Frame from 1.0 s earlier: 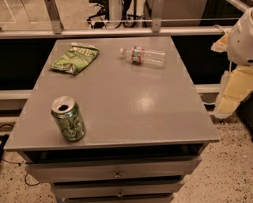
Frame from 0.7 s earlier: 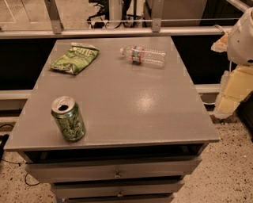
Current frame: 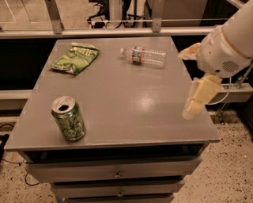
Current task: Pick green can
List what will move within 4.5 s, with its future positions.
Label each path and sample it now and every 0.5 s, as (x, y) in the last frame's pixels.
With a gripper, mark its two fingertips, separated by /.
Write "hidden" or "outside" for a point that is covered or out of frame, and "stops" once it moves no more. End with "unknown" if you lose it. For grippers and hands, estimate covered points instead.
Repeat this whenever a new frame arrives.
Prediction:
green soda can: (68, 119) (68, 119) (68, 119) (68, 119) (68, 119) (68, 119) (68, 119) (70, 114) (76, 101) (80, 83)
robot gripper: (179, 56)/(187, 116) (153, 65)/(158, 120) (122, 75)/(126, 128) (100, 82)/(106, 136) (83, 83)/(91, 138) (73, 86)/(80, 140) (66, 94)/(71, 144) (67, 99)/(67, 129) (74, 88)/(72, 115) (79, 71)/(75, 96)

